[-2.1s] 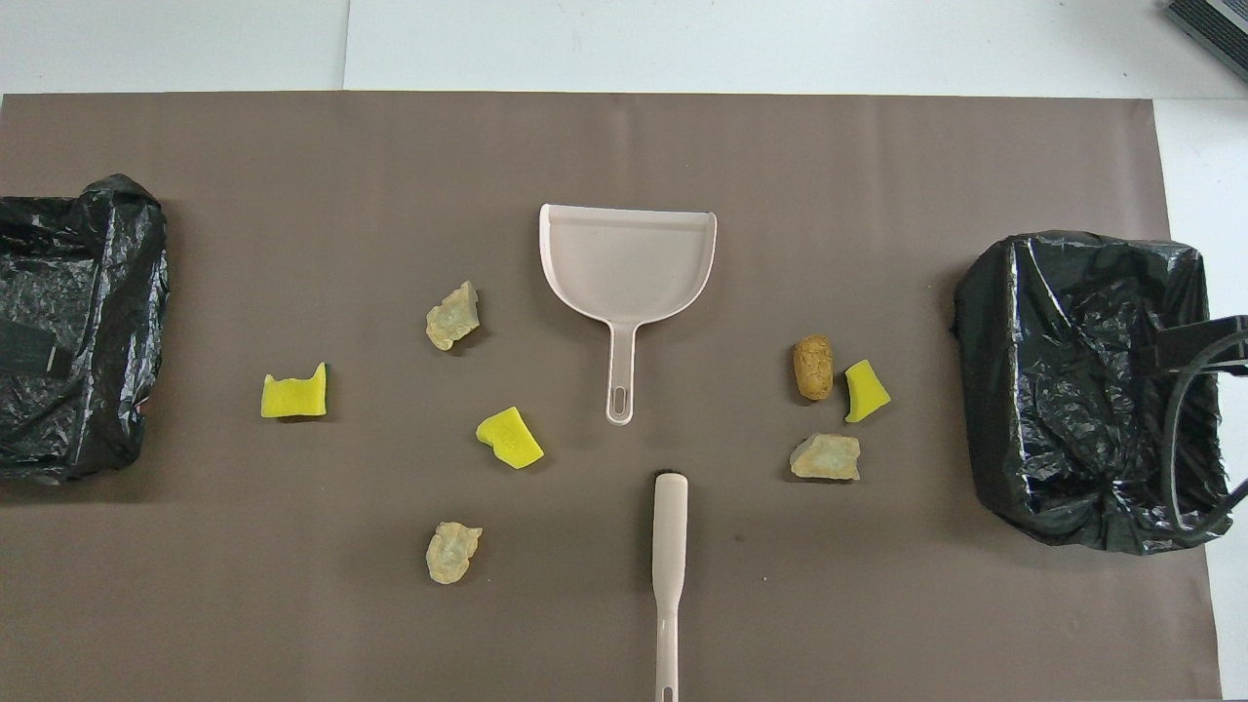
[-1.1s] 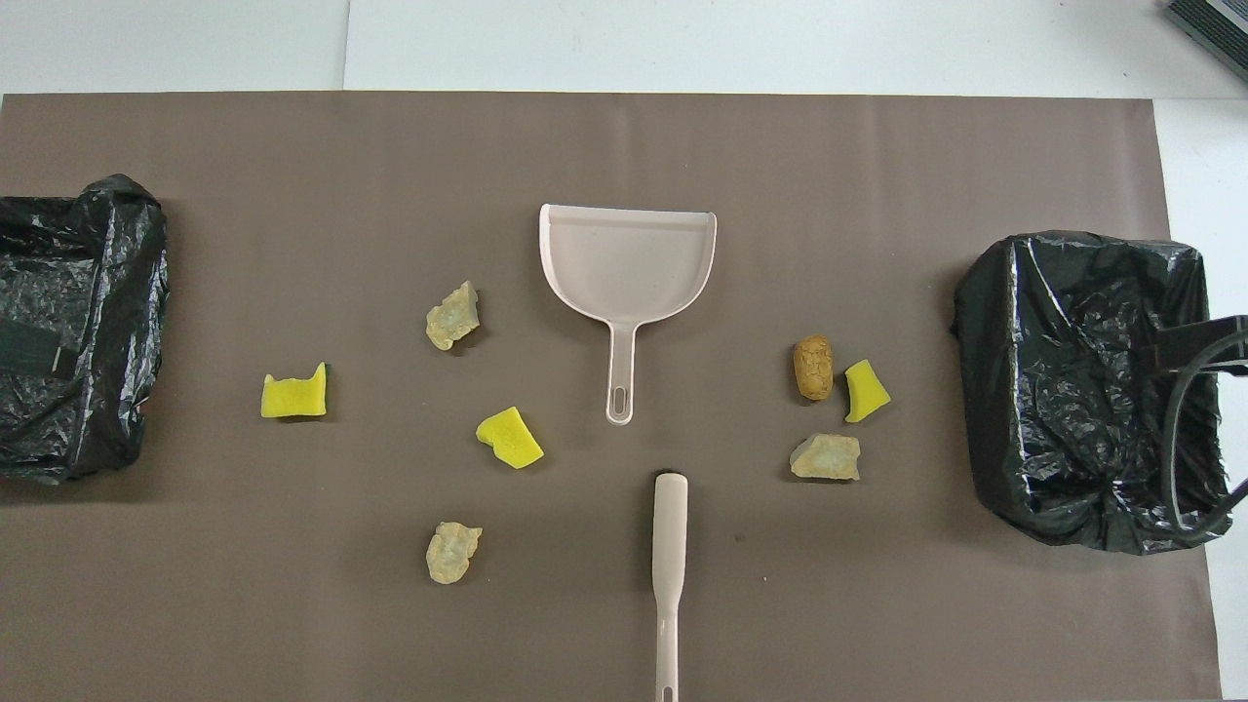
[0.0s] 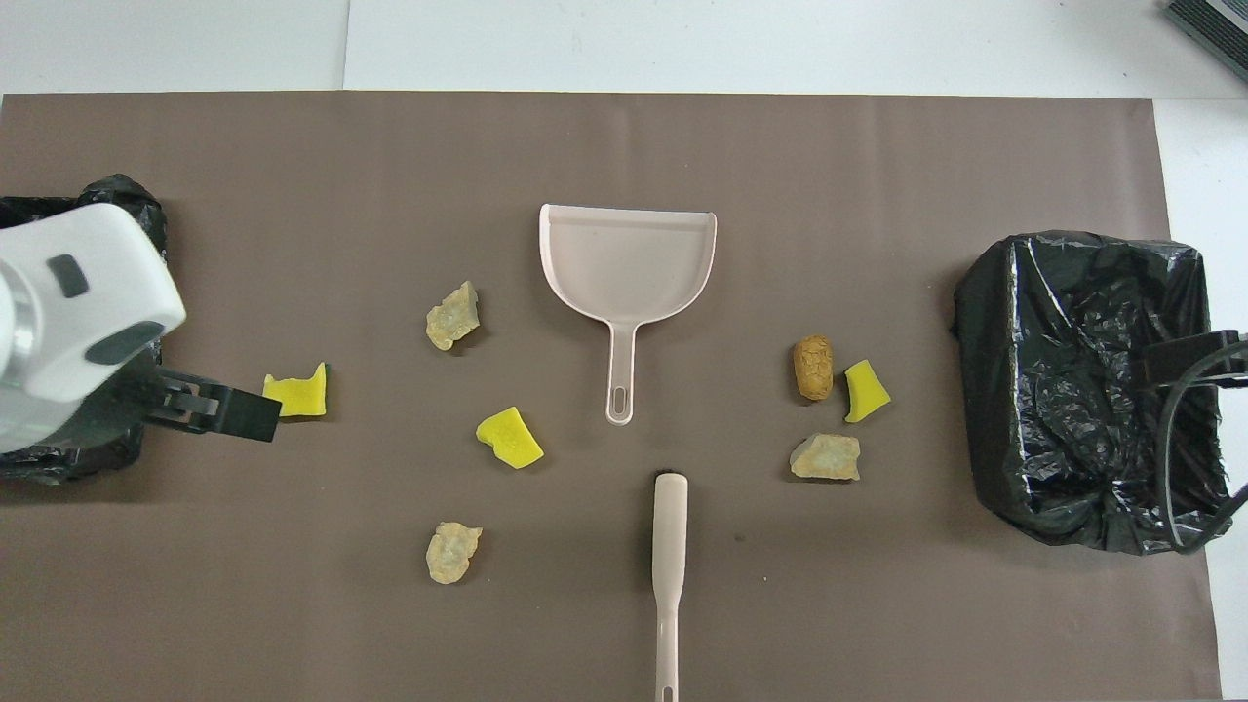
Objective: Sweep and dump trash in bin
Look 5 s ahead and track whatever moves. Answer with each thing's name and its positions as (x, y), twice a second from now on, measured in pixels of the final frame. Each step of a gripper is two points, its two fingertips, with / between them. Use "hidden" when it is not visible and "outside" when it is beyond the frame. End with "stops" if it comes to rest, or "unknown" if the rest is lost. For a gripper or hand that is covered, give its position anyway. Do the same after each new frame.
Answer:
beige hand brush: (669, 581) (669, 581) (669, 581) (669, 581) (669, 581) (667, 581) (637, 575) (537, 536) (430, 485) (430, 530) (480, 611)
yellow sponge piece: (509, 437) (509, 437) (509, 437) (509, 437) (509, 437) (509, 437) (509, 437) (459, 428) (372, 413) stops
robot's left gripper: (264, 420)/(148, 397) (490, 500)/(389, 479) (634, 593)/(545, 572) (699, 646)/(621, 626) (698, 663)/(625, 642) (682, 656)/(638, 644) (645, 659)/(624, 654) (550, 607)/(528, 608) (445, 527)/(422, 533) (443, 585)/(418, 587) (479, 693)/(456, 690)
robot's right gripper: (1245, 378)/(1135, 378) (1105, 458)/(1007, 464) (1085, 446)/(990, 452) (1029, 365)/(938, 367) (864, 324)/(778, 313) (713, 362)/(634, 352) (660, 373)/(586, 366) (658, 385)/(586, 377) (652, 390)/(594, 383) (635, 392)/(611, 390) (681, 373)/(655, 379)

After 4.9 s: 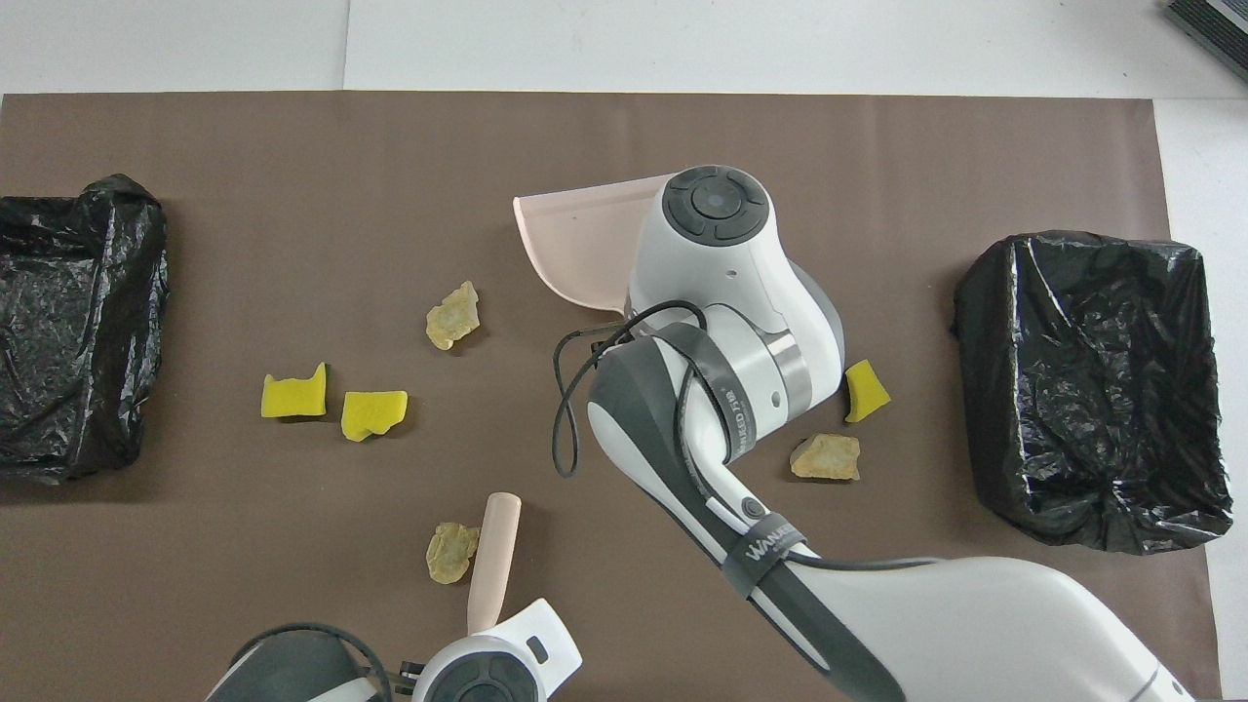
beige dustpan: (614, 259) (713, 272) (701, 380) (661, 415) (647, 423) stops
beige hand brush: (486, 612) (450, 594) (402, 486) (335, 435) (239, 412) (254, 408) (366, 422) (456, 440) (474, 433) (478, 409) (401, 345)
notched yellow sponge piece: (294, 394) (294, 394) (294, 394) (294, 394) (294, 394) (310, 391) (405, 374) (497, 383) (546, 396) (598, 409) (618, 413)
yellow sponge piece: (372, 413) (372, 413) (371, 407) (376, 398) (372, 400) (384, 401) (455, 410) (527, 439) (563, 454) (604, 465) (619, 471)
crusty bread piece: (452, 316) (452, 316) (452, 316) (452, 316) (452, 316) (452, 316) (452, 316) (476, 311) stops
pale bread piece: (452, 552) (426, 549) (394, 542) (394, 542) (394, 542) (394, 542) (394, 542) hidden hidden hidden (394, 542)
robot's left gripper: (480, 683)/(457, 680) (449, 669)/(426, 668) (417, 543)/(395, 545) (357, 489)/(333, 494) (232, 457)/(207, 465) (279, 454)/(257, 463) (378, 464)/(356, 468) (502, 509)/(481, 509) (564, 529)/(543, 527) (539, 491)/(517, 490) (391, 400)/(369, 398)
robot's right gripper: (659, 376)/(634, 380) (830, 389)/(808, 405) (839, 433)/(828, 457) (794, 451)/(786, 475) (776, 461)/(768, 485) stops

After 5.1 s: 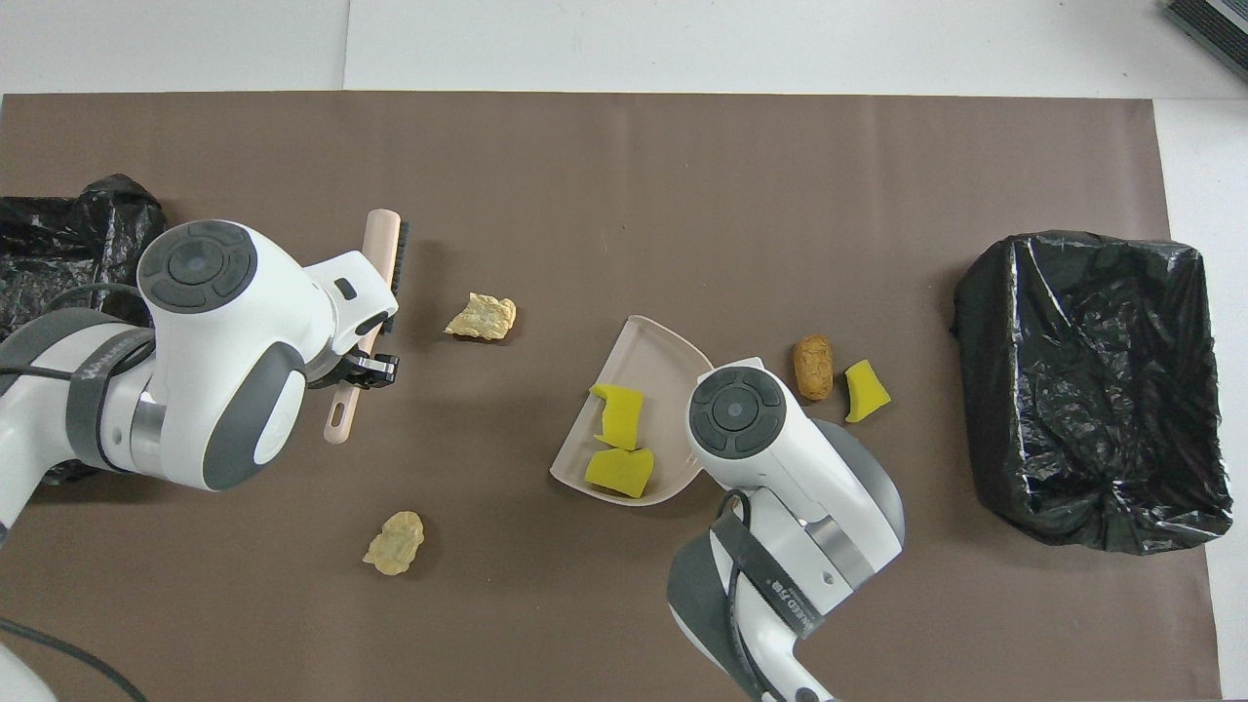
beige hand brush: (365, 320) (400, 327) (505, 374) (575, 444) (515, 476) (463, 528) (418, 590) (372, 617) (413, 567) (451, 524) (501, 508)
notched yellow sponge piece: (618, 413) (618, 413) (619, 418) (638, 426) (583, 418) (532, 446) (488, 485) (486, 487) (511, 474) (533, 462) (585, 444)
yellow sponge piece: (618, 472) (618, 472) (617, 473) (619, 474) (619, 474) (620, 484) (622, 497) (622, 497) (625, 495) (628, 493) (643, 481)
crusty bread piece: (482, 318) (483, 318) (566, 341) (659, 378) (662, 384) (650, 392) (638, 401) stops
robot's left gripper: (365, 381)/(343, 378) (386, 381)/(366, 375) (491, 432)/(472, 424) (559, 515)/(542, 504) (526, 517)/(504, 513) (458, 606)/(434, 608) (406, 682)/(380, 690) (394, 699)/outside (449, 614)/(430, 628) (502, 551)/(484, 562) (554, 546)/(534, 551)

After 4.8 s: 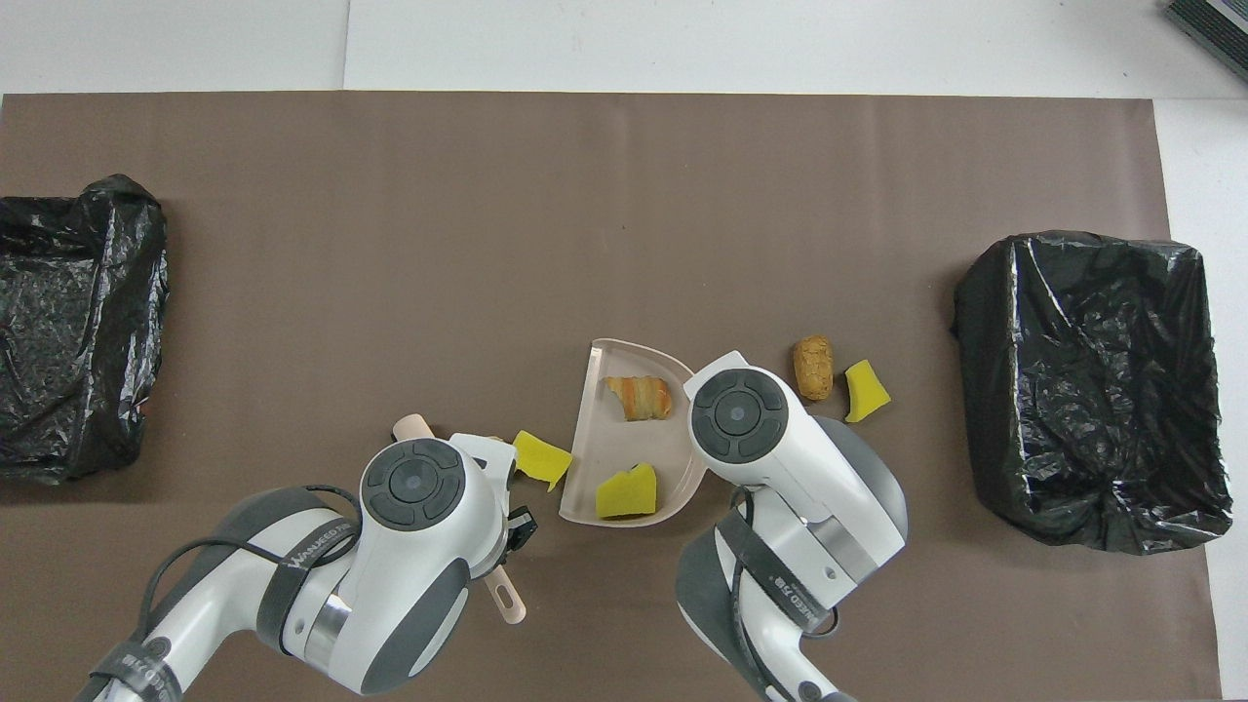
beige dustpan: (643, 435) (643, 435) (643, 435) (651, 431) (676, 370) (869, 329) (1100, 341) (1217, 374) (1246, 387) (1246, 409) (1246, 417)
beige hand brush: (460, 515) (547, 500) (557, 515) (516, 502) (481, 503) (547, 579) (596, 622) stops
notched yellow sponge piece: (540, 458) (636, 429) (654, 429) (663, 425) (692, 368) (894, 330) (1121, 339) hidden hidden hidden (1201, 402)
yellow sponge piece: (628, 493) (661, 468) (665, 464) (671, 460) (692, 405) (882, 372) (1102, 386) hidden hidden hidden (1223, 431)
crusty bread piece: (640, 396) (640, 392) (652, 390) (659, 386) (690, 327) (875, 285) (1096, 292) (1212, 323) (1241, 339) (1243, 364) (1171, 366)
pale bread piece: hidden (589, 431) (606, 434) (616, 429) (638, 364) (822, 322) (1049, 337) (1179, 371) (1210, 387) (1218, 411) (1101, 423)
robot's left gripper: (527, 540)/(507, 547) (581, 555)/(561, 557) (581, 570)/(560, 572) (531, 558)/(509, 560) (483, 560)/(459, 559) (561, 640)/(538, 640) outside outside outside (626, 566)/(545, 569) (443, 396)/(352, 390)
robot's right gripper: (775, 451)/(770, 476) (775, 451)/(771, 476) (775, 451)/(771, 476) (781, 448)/(776, 473) (808, 415)/(799, 440) (974, 367)/(962, 394) outside outside outside outside outside

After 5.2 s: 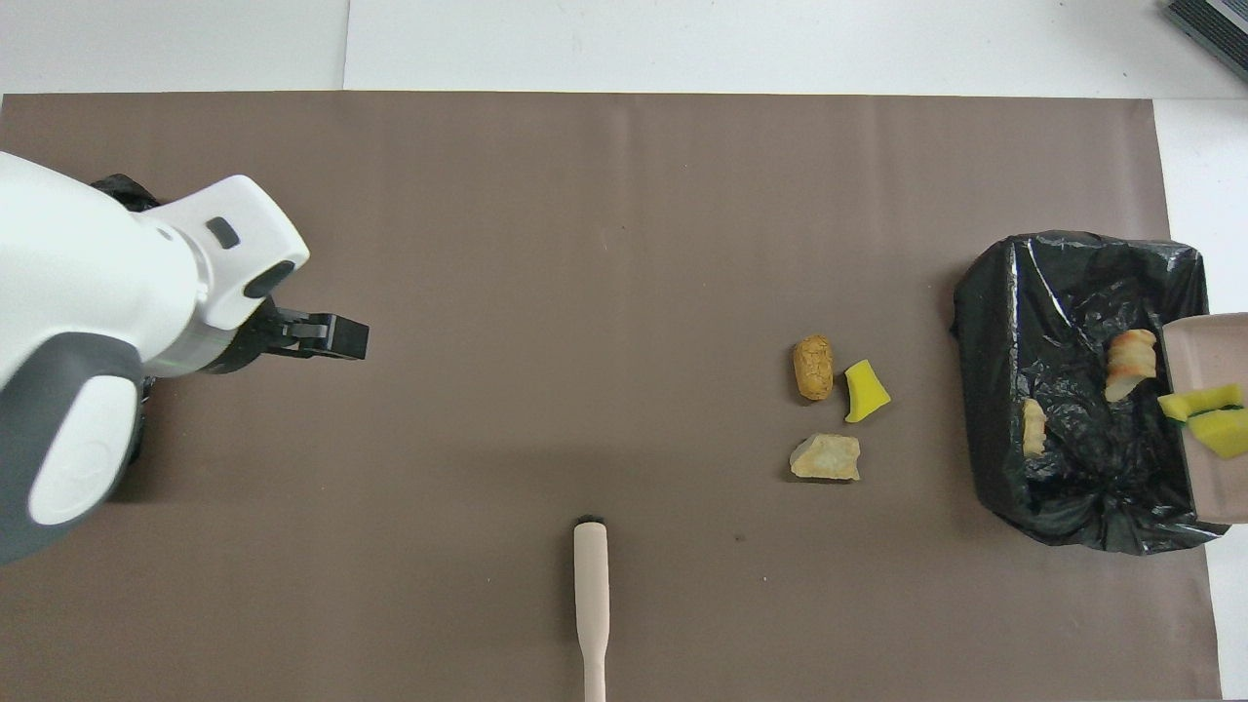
beige dustpan: (1246, 417) (1246, 429) (1232, 411) (1131, 316) (958, 275) (778, 270) (634, 275) (580, 284) (564, 288) stops
notched yellow sponge piece: (1201, 402) (1110, 422) (1131, 429) (1131, 429) hidden hidden (1135, 429) stops
yellow sponge piece: (1223, 431) (1144, 435) (1158, 441) (1158, 441) hidden hidden (1158, 441) stops
robot's left gripper: (332, 340)/(231, 333) (172, 371)/(52, 360) (150, 395)/(28, 378) (149, 397)/(26, 381) (145, 397)/(23, 381) (144, 397)/(21, 381) (144, 397)/(21, 382) (144, 398)/(21, 382) (144, 398)/(21, 382) (143, 398)/(21, 381) (143, 385)/(20, 368)
robot's right gripper: outside outside outside outside (1029, 423)/(998, 433) (787, 417)/(757, 417) (623, 412)/(596, 410) (573, 402)/(547, 400) (580, 406)/(555, 407) (592, 399)/(548, 400) (643, 430)/(562, 435)

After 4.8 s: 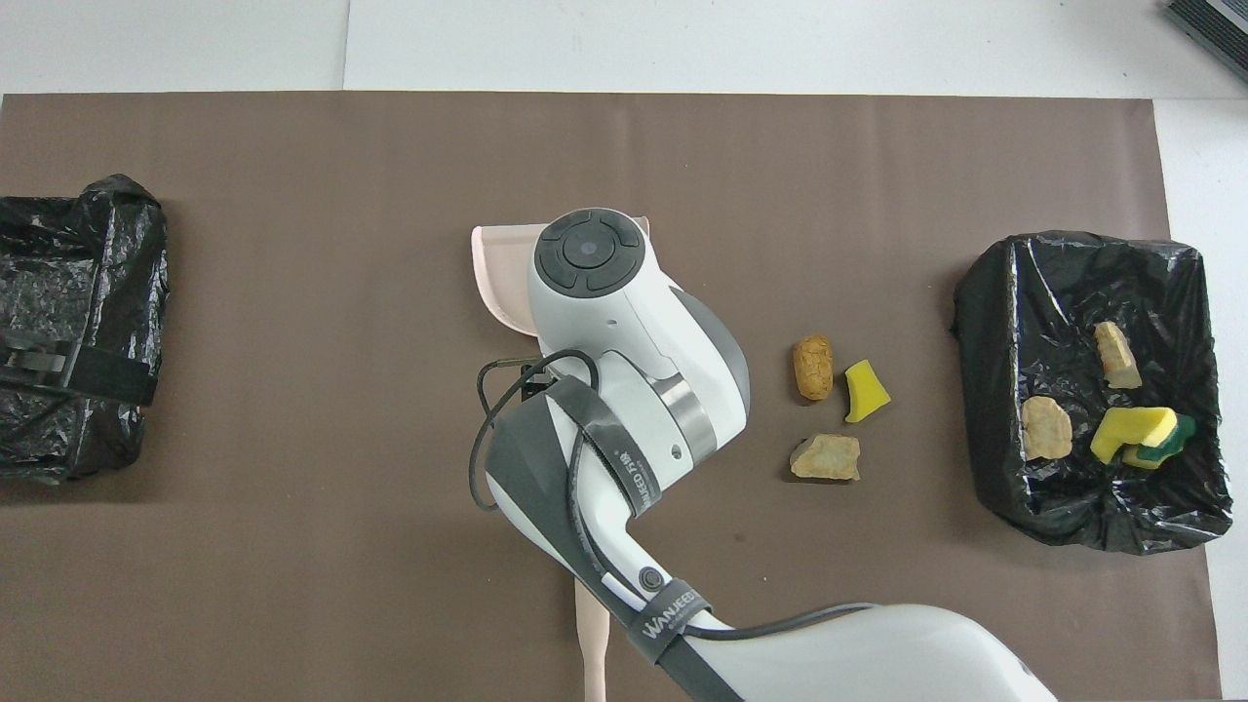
beige dustpan: (562, 291) (562, 291) (562, 291) (562, 291) (562, 291) (562, 291) (562, 291) (567, 286) (565, 282) (564, 292) (575, 337)
beige hand brush: (591, 628) (591, 628) (591, 628) (591, 628) (592, 628) (596, 629) (657, 619) (803, 543) (897, 464) (931, 422) (899, 439)
robot's left gripper: (143, 391)/(20, 375) (160, 368)/(40, 351) (376, 307)/(274, 299) (532, 335)/(447, 330) (584, 352)/(510, 350) (586, 358)/(514, 356) (590, 357)/(521, 355) (578, 352)/(542, 350) (554, 343)/(530, 337) (525, 382)/(504, 366) (530, 458)/(521, 433)
robot's right gripper: (636, 404)/(558, 409) (643, 543)/(559, 553) (634, 674)/(556, 674) outside outside outside outside (836, 641)/(812, 646) (959, 516)/(936, 523) (943, 485)/(922, 489) (835, 534)/(816, 537)

